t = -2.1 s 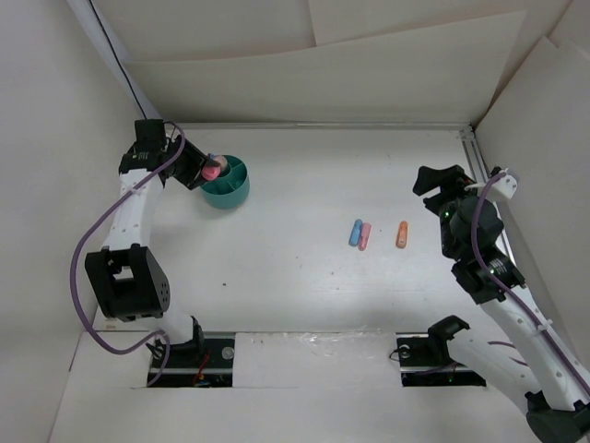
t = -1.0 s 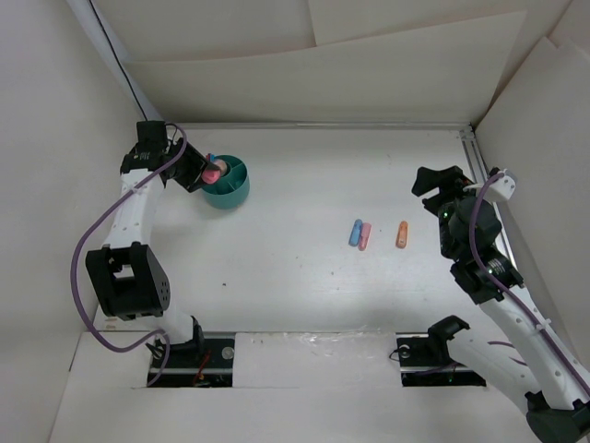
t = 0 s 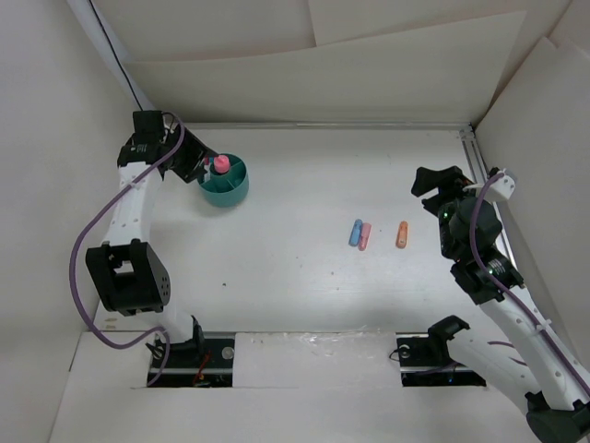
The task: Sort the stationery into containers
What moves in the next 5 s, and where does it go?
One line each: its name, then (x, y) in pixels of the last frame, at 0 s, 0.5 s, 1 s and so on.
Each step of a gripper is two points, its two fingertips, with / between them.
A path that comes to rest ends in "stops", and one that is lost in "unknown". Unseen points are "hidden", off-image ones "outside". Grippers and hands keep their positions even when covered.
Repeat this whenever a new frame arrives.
blue mini highlighter: (356, 233) (356, 233) hidden (356, 233) (356, 233) (356, 233) (355, 232) (339, 220) (276, 172) hidden hidden
robot's left gripper: (206, 169)/(216, 156) (293, 175)/(297, 174) (349, 243)/(358, 246) (357, 223)/(369, 226) (353, 225)/(362, 227) (351, 222)/(360, 225) (353, 224)/(361, 226) (347, 220)/(353, 222) (255, 157)/(261, 154) (237, 151)/(244, 148) (231, 149)/(238, 147)
robot's right gripper: (422, 168)/(441, 182) (428, 175)/(428, 175) (430, 173)/(438, 179) (430, 173)/(439, 179) (430, 173)/(439, 179) (429, 173)/(438, 180) stops

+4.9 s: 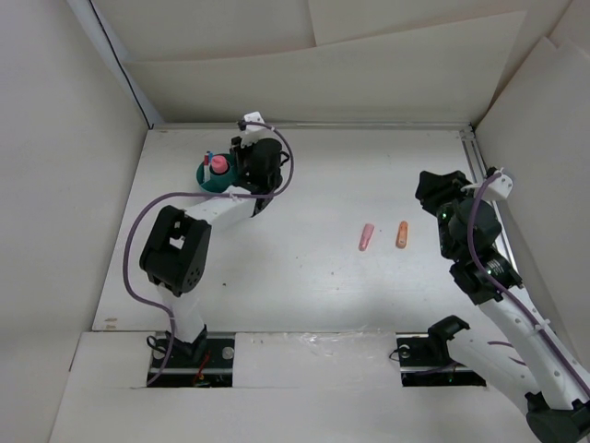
blue mini highlighter: hidden (235, 155) (234, 158) (233, 161) (234, 163) hidden (241, 178) stops
robot's left gripper: (232, 150)/(238, 148) (231, 152)/(236, 151) (229, 154)/(235, 153) (230, 157)/(235, 156) (229, 160)/(237, 159) (234, 156)/(244, 154) (299, 136)/(302, 135) (361, 224)/(368, 227) (362, 231)/(375, 235) (364, 225)/(376, 229) (367, 224)/(373, 227)
robot's right gripper: (425, 171)/(434, 178) (423, 170)/(433, 176) (421, 170)/(430, 176) (419, 172)/(429, 178) (419, 172)/(429, 178) (419, 172)/(428, 178) (421, 176)/(421, 176) (426, 172)/(434, 178) stops

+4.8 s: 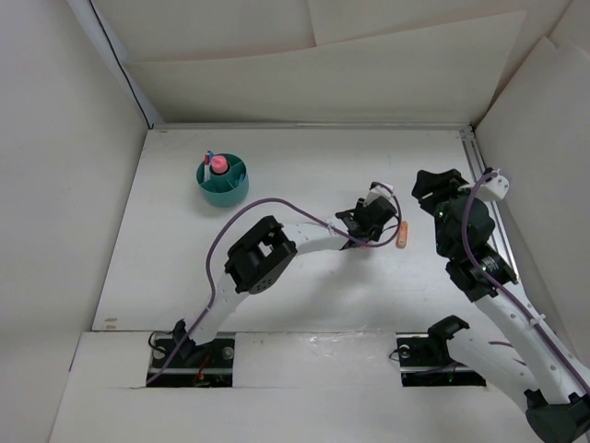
pink mini highlighter: (367, 236) hidden hidden hidden (245, 158) (242, 161) (236, 165) (236, 168) (238, 172) stops
robot's left gripper: (363, 225)/(373, 229) (360, 224)/(367, 226) (288, 159)/(296, 157) (243, 138)/(250, 136) (237, 142)/(244, 141) (234, 146)/(240, 145) (230, 150)/(235, 149) (228, 152)/(235, 151) (229, 152)/(239, 151) (299, 110)/(302, 110) (375, 202)/(380, 203)
robot's right gripper: (422, 171)/(435, 180) (421, 171)/(434, 180) (420, 171)/(433, 180) (419, 171)/(432, 180) (417, 171)/(430, 180) (416, 171)/(429, 179) (414, 171)/(427, 179) (414, 171)/(427, 179) (414, 171)/(427, 179) (427, 176)/(427, 176) (449, 177)/(457, 187)

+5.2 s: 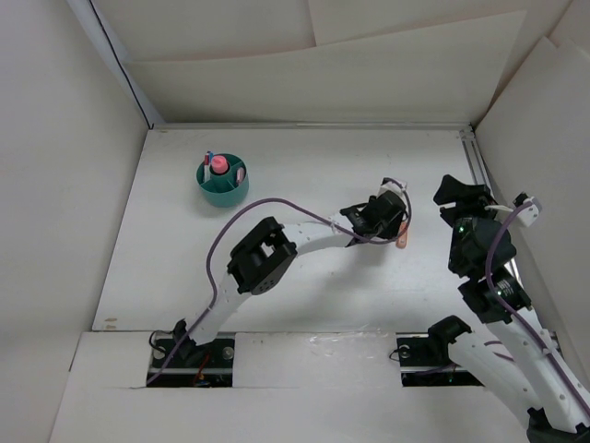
orange mini highlighter: (402, 234) (402, 234) (402, 234) hidden hidden hidden hidden (234, 161) (234, 167) stops
robot's left gripper: (380, 225)/(394, 229) (398, 216)/(415, 222) (400, 224)/(412, 228) (397, 223)/(402, 225) (363, 217)/(369, 220) (266, 138)/(272, 135) (231, 139)/(237, 137) (227, 147)/(232, 146) (228, 151)/(233, 151) (228, 154)/(233, 154) (227, 158)/(234, 157)
robot's right gripper: (447, 175)/(459, 189) (445, 175)/(458, 189) (438, 175)/(452, 188) (436, 175)/(450, 187) (434, 175)/(449, 187) (428, 174)/(443, 186) stops

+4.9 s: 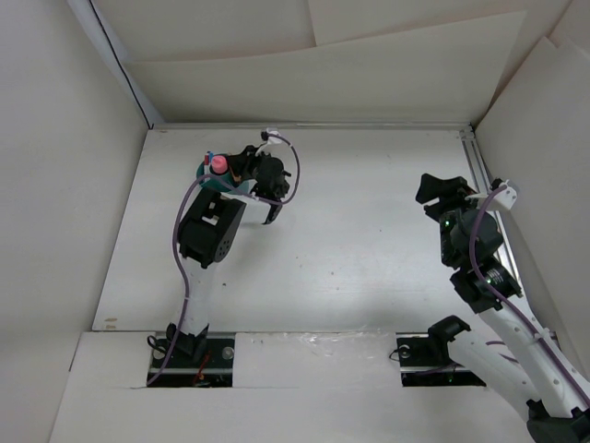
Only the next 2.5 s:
robot's left gripper: (228, 157)/(233, 156) (224, 157)/(237, 156) (245, 117)/(273, 111) (259, 113)/(299, 105) (240, 188)/(275, 179) (234, 212)/(265, 203)
robot's right gripper: (425, 174)/(441, 185) (424, 174)/(439, 185) (421, 173)/(437, 184) (423, 179)/(423, 179) (408, 172)/(429, 185) (403, 173)/(426, 187)

